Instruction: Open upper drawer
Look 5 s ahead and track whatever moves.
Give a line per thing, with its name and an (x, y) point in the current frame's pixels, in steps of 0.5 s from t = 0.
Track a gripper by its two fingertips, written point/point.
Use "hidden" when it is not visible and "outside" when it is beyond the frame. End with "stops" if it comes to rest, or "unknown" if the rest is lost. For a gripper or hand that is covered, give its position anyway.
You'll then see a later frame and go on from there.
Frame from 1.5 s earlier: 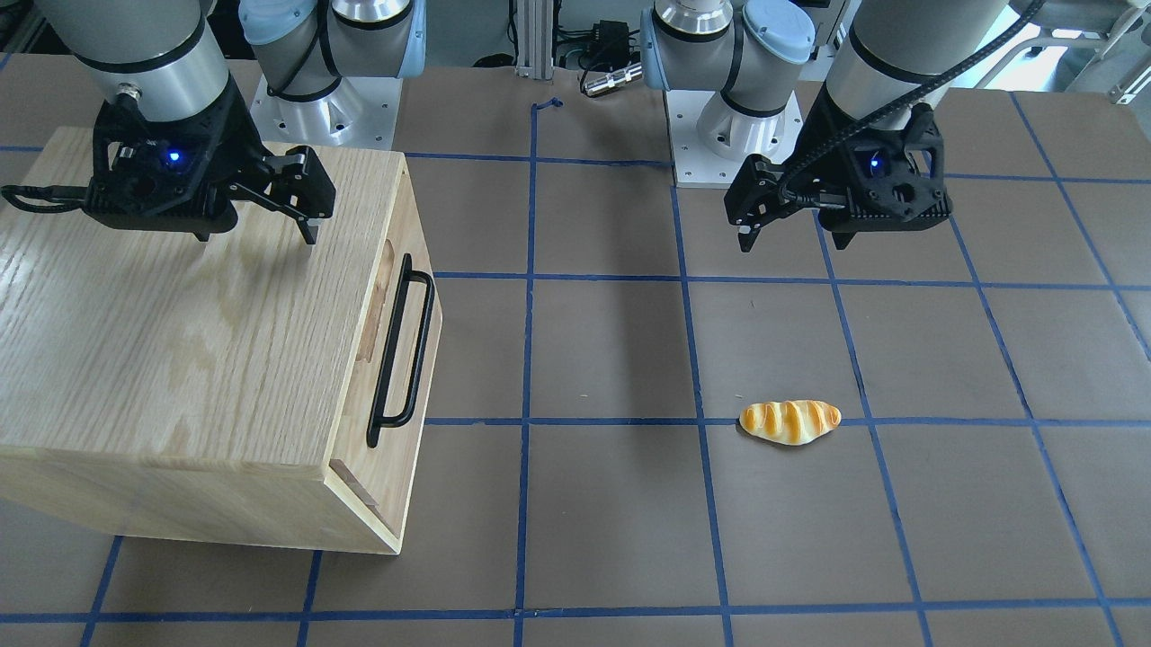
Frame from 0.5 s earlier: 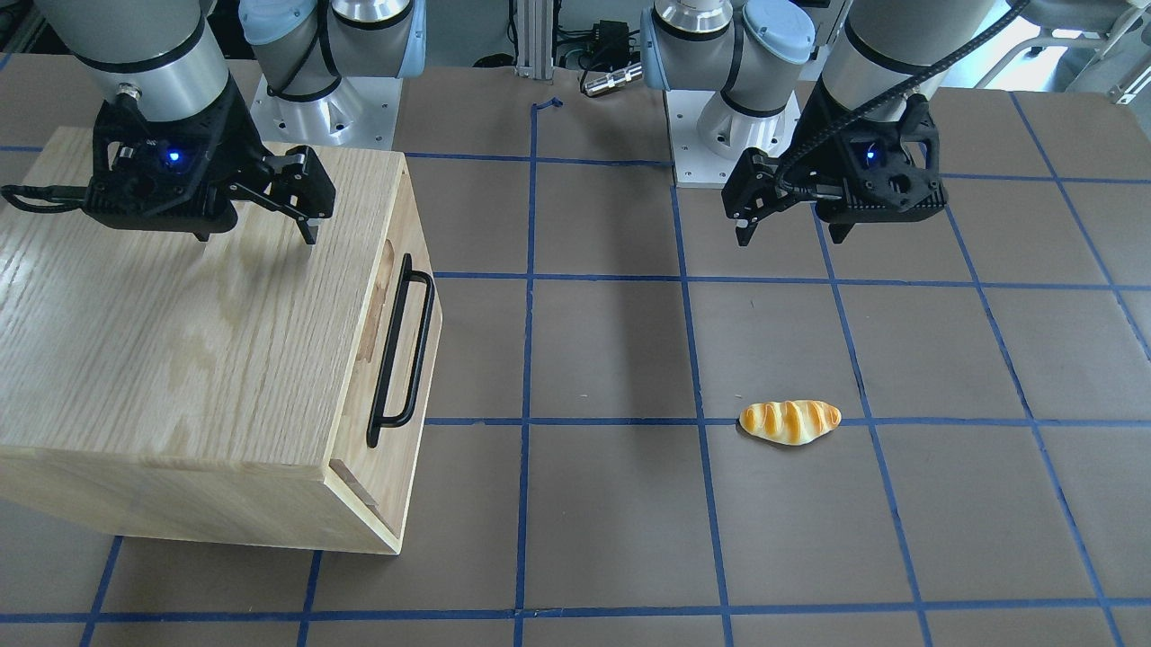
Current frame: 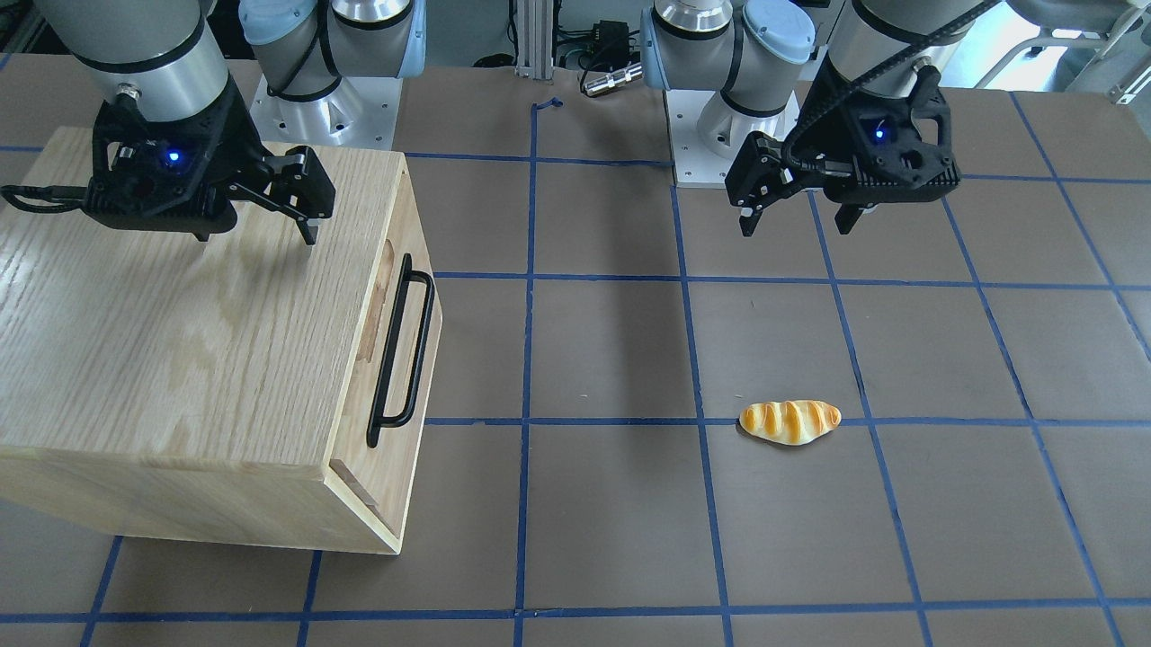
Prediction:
robot's left gripper: (836, 228)/(748, 231) (823, 231)/(737, 233) (779, 267)/(695, 272) (712, 293)/(628, 298) (614, 321)/(528, 319) (546, 339)/(462, 331) (512, 347)/(429, 331) (498, 351)/(416, 333) (497, 360)/(416, 343) (503, 365)/(423, 347) (509, 367)/(427, 349)

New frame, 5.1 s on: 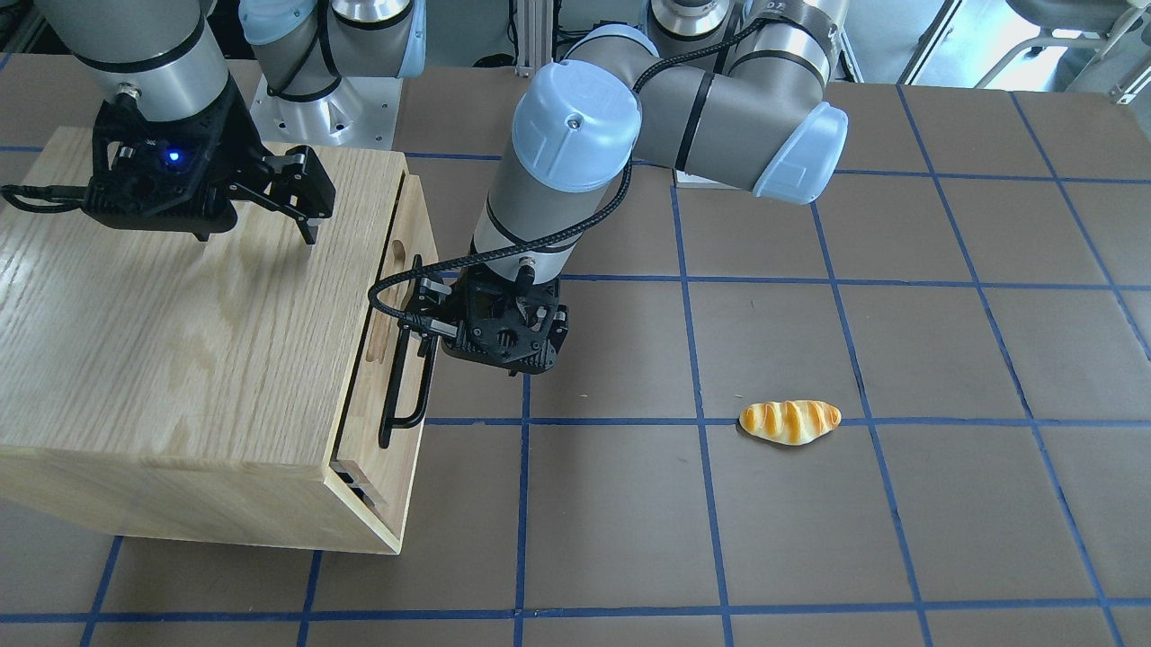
wooden upper drawer with black handle: (227, 356) (236, 357) (245, 357) (256, 358) (273, 359) (289, 360) (306, 360) (323, 361) (338, 362) (350, 362) (357, 363)
robot's left gripper: (510, 367)/(428, 350) (521, 371)/(439, 355) (527, 373)/(445, 359) (538, 378)/(455, 365) (552, 381)/(469, 369) (569, 381)/(486, 369) (581, 385)/(498, 374) (594, 389)/(510, 377) (620, 397)/(536, 386) (632, 402)/(549, 390) (638, 402)/(554, 391)

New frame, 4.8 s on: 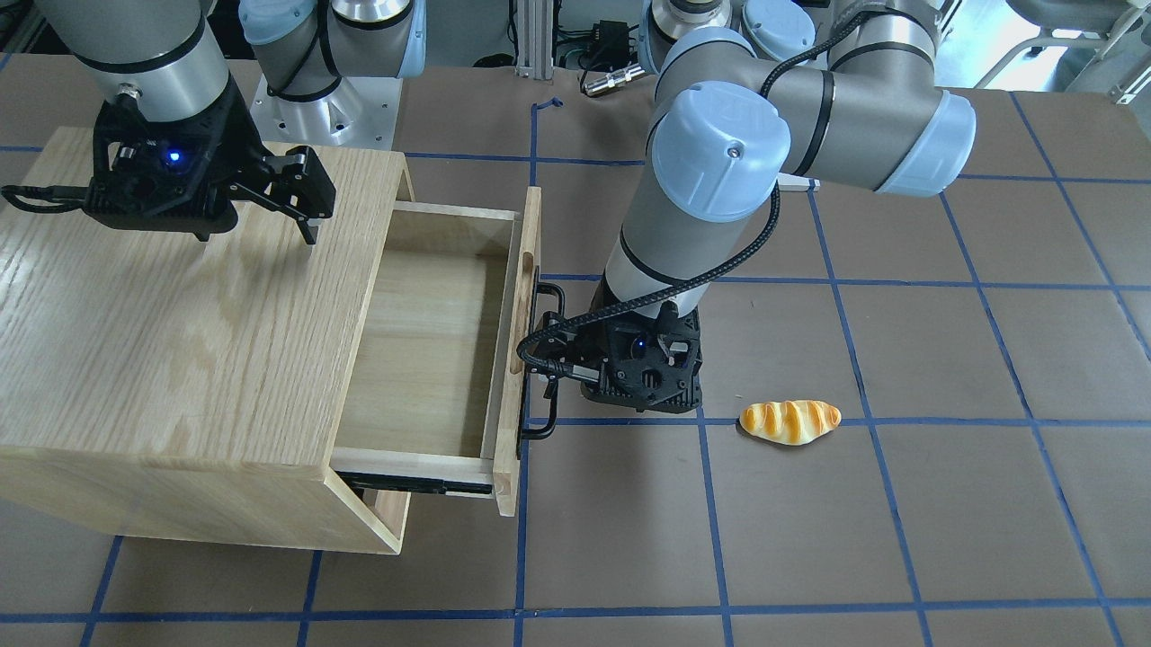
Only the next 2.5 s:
robot's left gripper: (636, 402)/(552, 391) (643, 401)/(559, 390) (648, 387)/(563, 376) (721, 350)/(631, 344) (818, 316)/(731, 320) (865, 275)/(780, 282)

